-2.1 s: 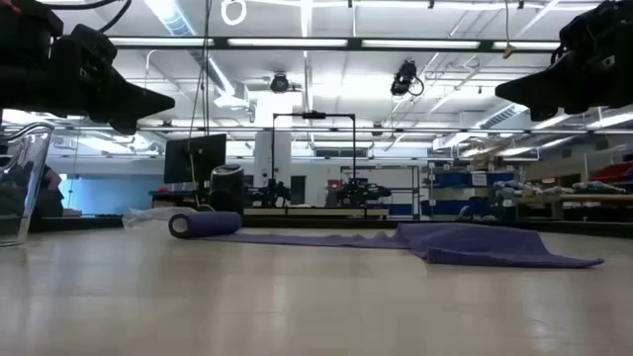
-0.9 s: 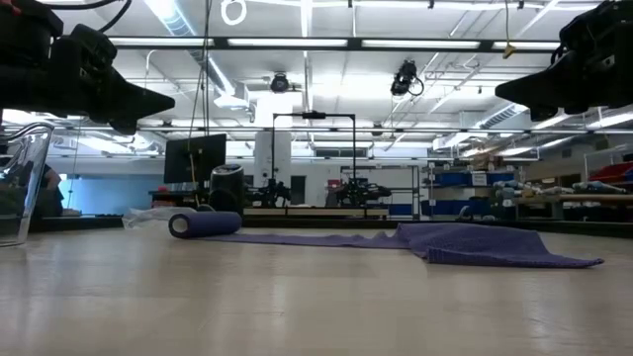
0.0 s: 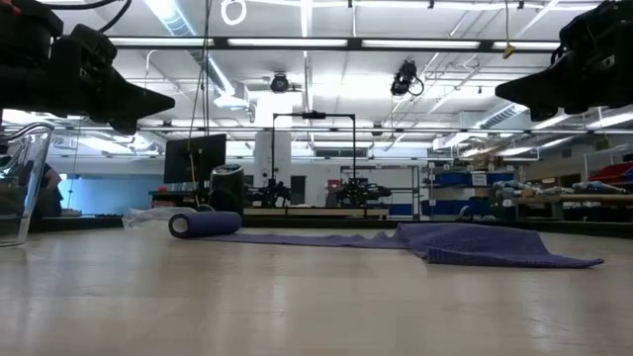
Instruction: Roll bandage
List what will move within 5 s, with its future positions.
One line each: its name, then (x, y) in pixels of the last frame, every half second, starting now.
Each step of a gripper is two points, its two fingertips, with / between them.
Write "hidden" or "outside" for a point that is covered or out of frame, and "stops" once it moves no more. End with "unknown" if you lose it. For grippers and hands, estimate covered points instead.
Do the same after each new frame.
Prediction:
purple bandage roll: (386, 240) (386, 240) (386, 240) (386, 240) (386, 240) (386, 240) (386, 240) (386, 240) (386, 239) (385, 233) (384, 225)
robot's right gripper: (495, 91)/(494, 92) (495, 91)/(494, 92) (494, 82)/(492, 83) (501, 29)/(499, 32) (496, 20)/(495, 21) (493, 73)/(483, 82) (497, 127)/(482, 133) (432, 230)/(429, 226) (436, 251)/(434, 249) (441, 197)/(441, 197) (445, 136)/(445, 136)

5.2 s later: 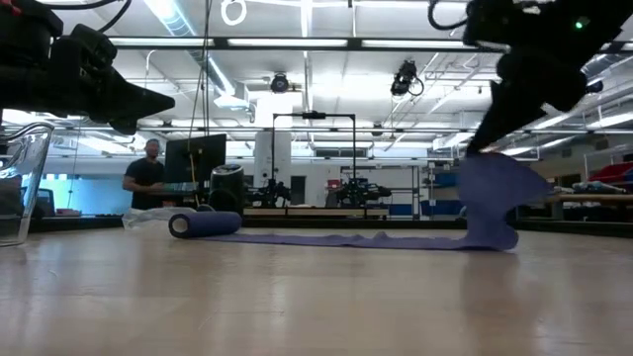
purple bandage roll: (384, 222) (402, 236) (402, 239) (402, 239) (402, 239) (402, 239) (402, 239) (402, 239) (402, 239) (403, 238) (405, 231)
robot's left gripper: (174, 104)/(173, 104) (174, 93)/(174, 92) (172, 58)/(172, 57) (160, 28)/(160, 27) (175, 29)/(174, 28) (234, 121)/(233, 120) (208, 204)/(210, 206) (195, 204)/(190, 214) (193, 216)/(186, 229) (196, 216)/(192, 227) (211, 185)/(211, 186)
robot's right gripper: (471, 150)/(471, 150) (556, 206)/(556, 204) (566, 217)/(564, 210) (449, 191)/(449, 191) (417, 174)/(417, 174) (420, 179)/(420, 178) (435, 208)/(435, 208) (434, 205)/(434, 204) (426, 197)/(426, 197) (424, 195)/(424, 195) (417, 181)/(417, 181)

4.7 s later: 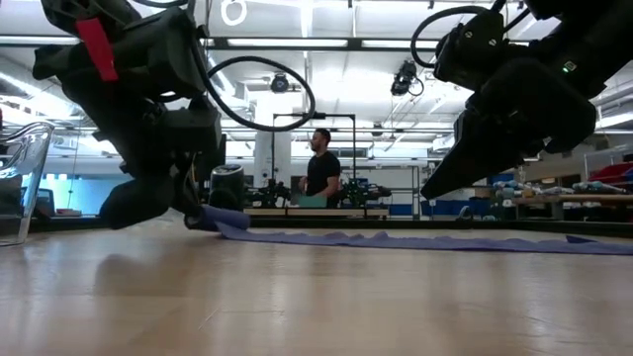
purple bandage roll: (405, 237) (386, 213) (354, 175) (348, 157) (345, 154) (341, 146) (343, 141) (347, 141) (361, 140) (362, 158) (353, 163)
robot's left gripper: (199, 213)/(199, 215) (230, 144)/(230, 145) (248, 57)/(248, 57) (249, 45)/(249, 45) (252, 42)/(252, 42) (256, 36)/(256, 36) (257, 37)/(257, 37) (261, 38)/(261, 38) outside outside (256, 72)/(256, 72)
robot's right gripper: (422, 193)/(422, 193) (395, 148)/(395, 148) (346, 73)/(347, 73) (354, 57)/(354, 58) (332, 57)/(332, 57) (341, 32)/(341, 34) (341, 25)/(342, 30) (343, 39)/(343, 39) (342, 47)/(342, 47) (343, 38)/(343, 38) (342, 25)/(342, 28)

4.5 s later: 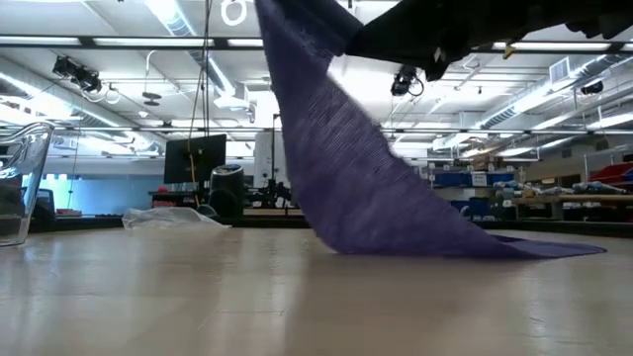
purple bandage roll: (362, 158) (353, 163) (343, 167) (341, 167) (341, 167) (339, 161) (340, 152) (342, 149) (338, 146) (337, 144) (337, 137)
robot's left gripper: outside (256, 72)/(256, 72) (263, 75)/(263, 75) (268, 64)/(269, 64) (263, 66)/(263, 67) (241, 62)/(241, 62) (254, 15)/(254, 15) (250, 3)/(251, 2) (228, 61)/(229, 60) (192, 52)/(192, 53) (176, 68)/(175, 66)
robot's right gripper: (343, 38)/(343, 38) (342, 25)/(342, 28) (346, 49)/(346, 52) (349, 55)/(349, 56) (346, 50)/(346, 51) (343, 42)/(343, 42) (340, 13)/(340, 13) (339, 4)/(339, 4) outside outside outside

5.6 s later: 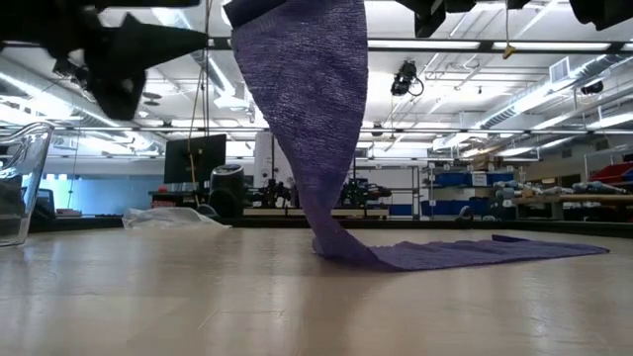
purple bandage roll: (337, 127) (337, 124) (339, 124) (347, 126) (355, 129) (346, 127) (312, 117) (282, 123) (254, 133) (244, 137) (248, 131)
robot's left gripper: (209, 36)/outside (235, 36)/outside (250, 20)/outside outside outside outside outside outside outside outside outside
robot's right gripper: outside outside outside outside outside (362, 11)/(362, 13) (400, 81)/(400, 82) (433, 200)/(428, 197) (410, 250)/(399, 238) (393, 242)/(392, 241) (367, 156)/(366, 154)

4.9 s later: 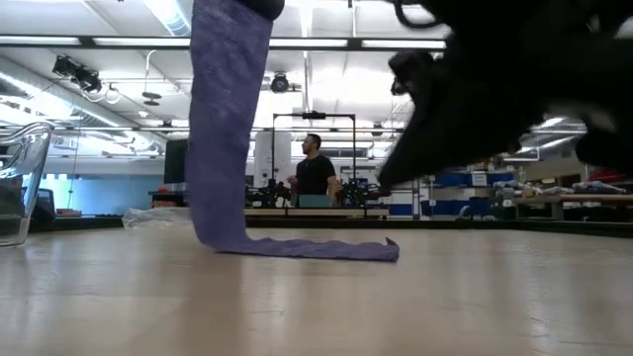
purple bandage roll: (244, 135) (261, 115) (277, 105) (258, 82) (250, 58) (264, 41) (288, 27) (284, 24) (300, 19) (312, 15) (330, 7)
robot's right gripper: (377, 179)/(377, 178) (403, 59)/(403, 59) (425, 155)/(419, 154) (389, 86)/(383, 88) (372, 64)/(365, 70) (361, 83)/(354, 94) (366, 75)/(355, 96) (344, 76)/(338, 93) (350, 76)/(341, 96) (355, 72)/(347, 87) (378, 46)/(377, 47)

